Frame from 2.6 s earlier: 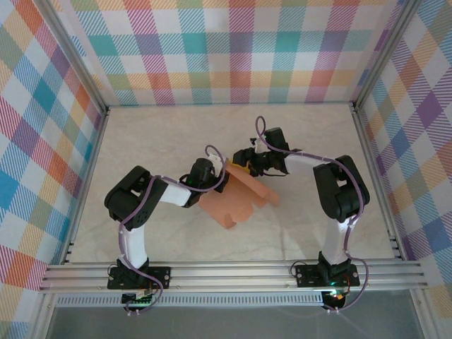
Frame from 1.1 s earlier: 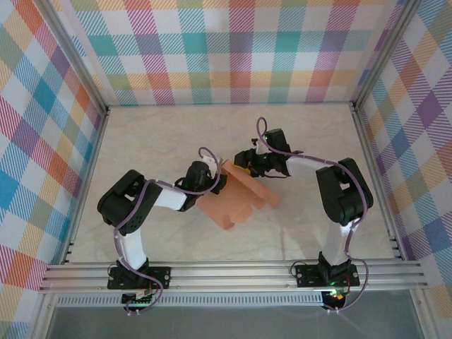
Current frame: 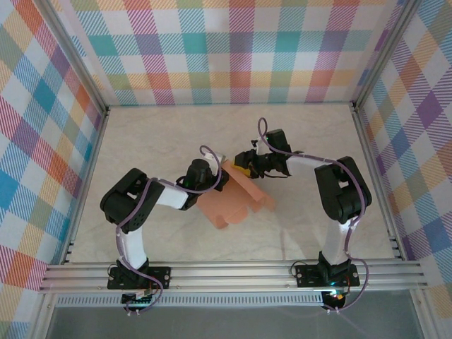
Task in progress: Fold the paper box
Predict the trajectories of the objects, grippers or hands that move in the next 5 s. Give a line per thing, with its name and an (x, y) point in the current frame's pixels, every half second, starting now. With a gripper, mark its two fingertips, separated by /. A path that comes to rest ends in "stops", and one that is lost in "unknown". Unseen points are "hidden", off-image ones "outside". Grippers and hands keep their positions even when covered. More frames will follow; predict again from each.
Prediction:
salmon paper box: (234, 194) (234, 193) (237, 191) (239, 176) (241, 161) (242, 152) (242, 153) (242, 154) (242, 158) (241, 158) (236, 159)
robot's left gripper: (224, 169)/(228, 171) (224, 171)/(228, 173) (226, 172)/(227, 172) (224, 170)/(225, 170) (227, 159)/(227, 159) (231, 151)/(232, 151) (232, 152)/(232, 152) (231, 153)/(232, 153) (230, 155)/(231, 154) (230, 155)/(230, 155) (225, 156)/(225, 156)
robot's right gripper: (232, 166)/(237, 171) (231, 166)/(236, 171) (232, 164)/(237, 169) (246, 143)/(256, 151) (285, 151)/(291, 159) (264, 150)/(267, 155) (254, 145)/(257, 151) (254, 150)/(254, 151) (254, 153)/(255, 155) (255, 155)/(255, 155) (263, 140)/(273, 147)

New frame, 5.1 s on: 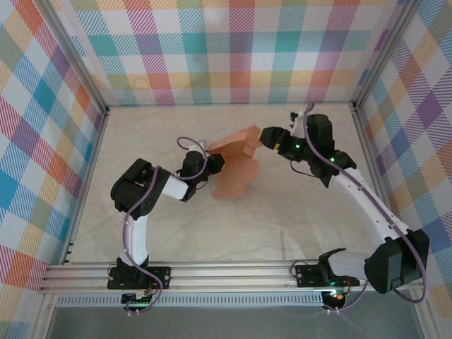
robot's right gripper: (259, 136)/(270, 142) (232, 131)/(243, 134) (229, 137)/(237, 139) (229, 139)/(232, 139) (225, 138)/(235, 140) (260, 120)/(272, 123) (259, 135)/(265, 137) (244, 150)/(248, 149) (241, 154)/(247, 151) (241, 154)/(249, 149) (243, 152)/(250, 147)

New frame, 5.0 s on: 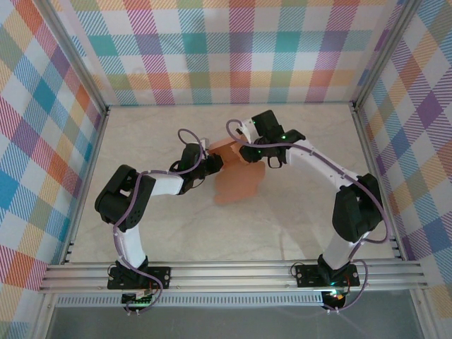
robot's right gripper: (243, 152)/(250, 147) (245, 147)/(251, 143) (248, 146)/(250, 144) (247, 145)/(250, 142) (248, 145)/(251, 141) (248, 140)/(249, 139) (248, 138)/(248, 138) (245, 145)/(252, 139) (237, 153)/(256, 139) (256, 134)/(273, 131) (253, 144)/(265, 144)

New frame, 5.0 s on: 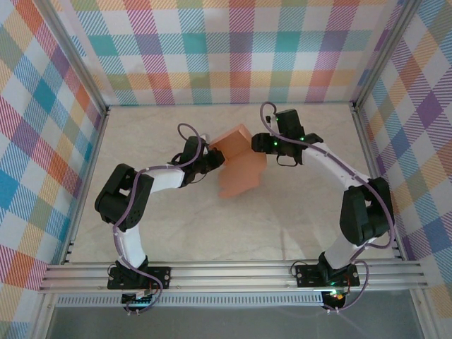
salmon paper box: (239, 160) (236, 164) (220, 181) (214, 187) (213, 189) (213, 189) (216, 186) (244, 160) (244, 159) (232, 153) (229, 151)
robot's left gripper: (223, 157)/(223, 157) (220, 160)/(221, 160) (202, 173)/(203, 174) (196, 187)/(200, 189) (195, 167)/(215, 175) (138, 165)/(165, 158) (134, 192)/(157, 179) (156, 188)/(177, 176) (180, 183)/(201, 174) (176, 183)/(197, 173) (190, 174)/(209, 164)
robot's right gripper: (253, 144)/(265, 144) (262, 140)/(280, 142) (267, 147)/(284, 150) (260, 153)/(276, 155) (252, 160)/(269, 159) (222, 171)/(238, 163) (224, 173)/(240, 166) (260, 167)/(278, 168) (278, 173)/(288, 176) (234, 181)/(245, 182) (253, 151)/(263, 150)

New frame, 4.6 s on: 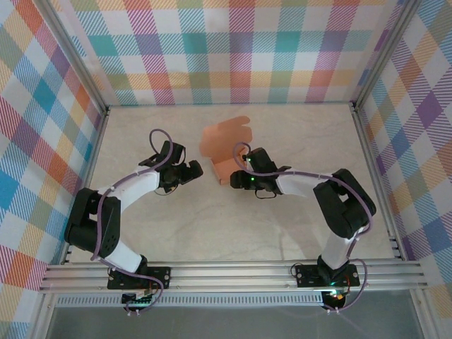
salmon paper box: (228, 151) (229, 151) (230, 152) (231, 153) (232, 154) (235, 150) (239, 149) (239, 150) stops
robot's left gripper: (177, 183)/(198, 173) (192, 173)/(211, 163) (196, 174)/(214, 163) (196, 175)/(215, 164) (196, 176)/(214, 165) (196, 176)/(215, 165) (195, 181)/(213, 170) (194, 182)/(213, 172) (195, 177)/(212, 168) (207, 173)/(212, 170) (214, 178)/(218, 176)
robot's right gripper: (233, 181)/(244, 181) (254, 149)/(263, 148) (251, 157)/(254, 157) (250, 160)/(252, 159) (252, 163)/(253, 162) (255, 162)/(256, 161) (259, 161)/(260, 160) (254, 161)/(265, 157) (272, 157)/(284, 160) (266, 160)/(272, 163) (263, 167)/(268, 169)

